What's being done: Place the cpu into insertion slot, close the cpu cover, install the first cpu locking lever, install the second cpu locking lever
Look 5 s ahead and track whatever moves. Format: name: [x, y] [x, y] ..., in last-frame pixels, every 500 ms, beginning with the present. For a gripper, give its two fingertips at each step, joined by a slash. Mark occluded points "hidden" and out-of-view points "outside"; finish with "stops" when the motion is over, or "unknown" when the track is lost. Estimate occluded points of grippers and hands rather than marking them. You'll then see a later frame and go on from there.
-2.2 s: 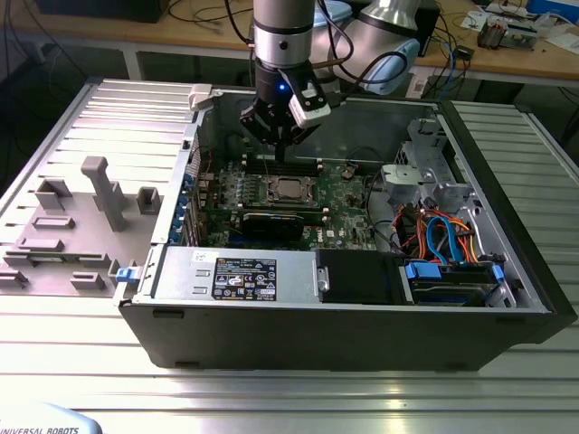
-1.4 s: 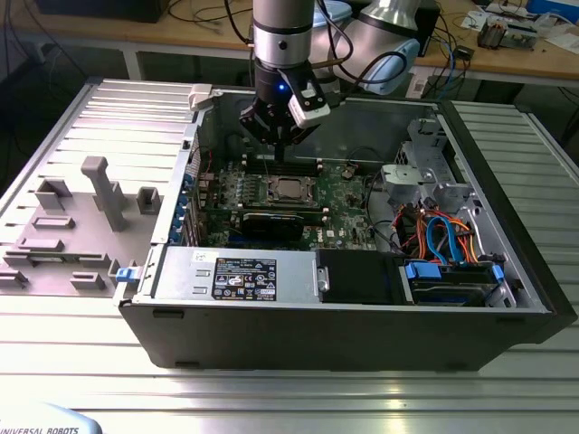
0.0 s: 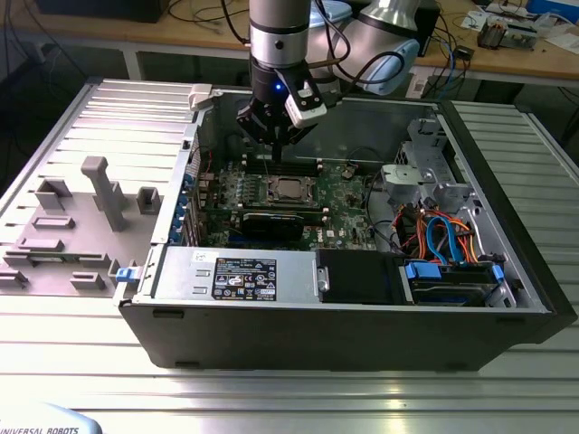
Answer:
gripper: [277, 161]/[276, 161] [277, 161]/[276, 161] [275, 161]/[275, 161] [269, 161]/[269, 161] [261, 162]/[261, 162] [256, 163]/[256, 163] [255, 158]/[255, 158] [255, 156]/[255, 156] [256, 155]/[255, 155] [258, 155]/[257, 155] [260, 155]/[260, 155]

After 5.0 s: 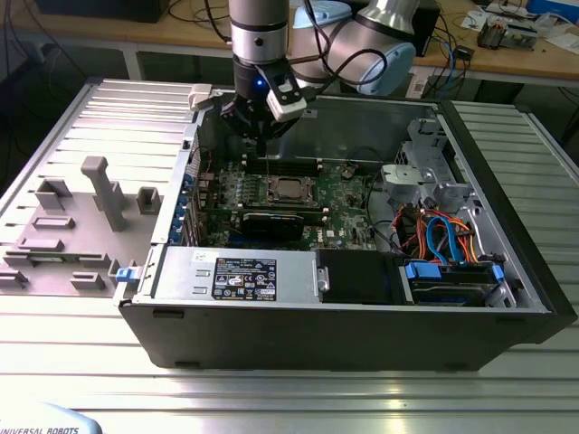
metal cpu locking lever: [268, 161] [287, 168] stops
gripper: [260, 155]/[260, 155] [268, 156]/[267, 156] [268, 156]/[268, 156] [269, 154]/[269, 154] [270, 155]/[270, 155] [271, 156]/[271, 156] [271, 156]/[271, 156] [271, 156]/[271, 156] [273, 156]/[272, 156] [277, 158]/[276, 158] [280, 161]/[279, 161]

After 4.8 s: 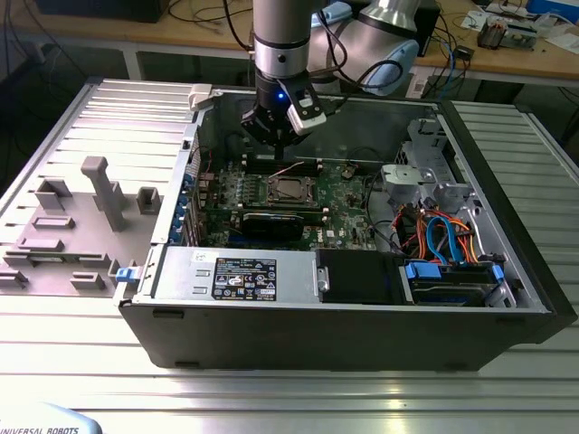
gripper: [278, 160]/[278, 160] [280, 163]/[280, 163] [280, 163]/[280, 163] [280, 163]/[280, 163] [280, 163]/[280, 163] [281, 164]/[281, 164] [285, 166]/[284, 166] [286, 167]/[286, 167] [288, 166]/[288, 166] [290, 166]/[290, 166] [293, 166]/[293, 166]

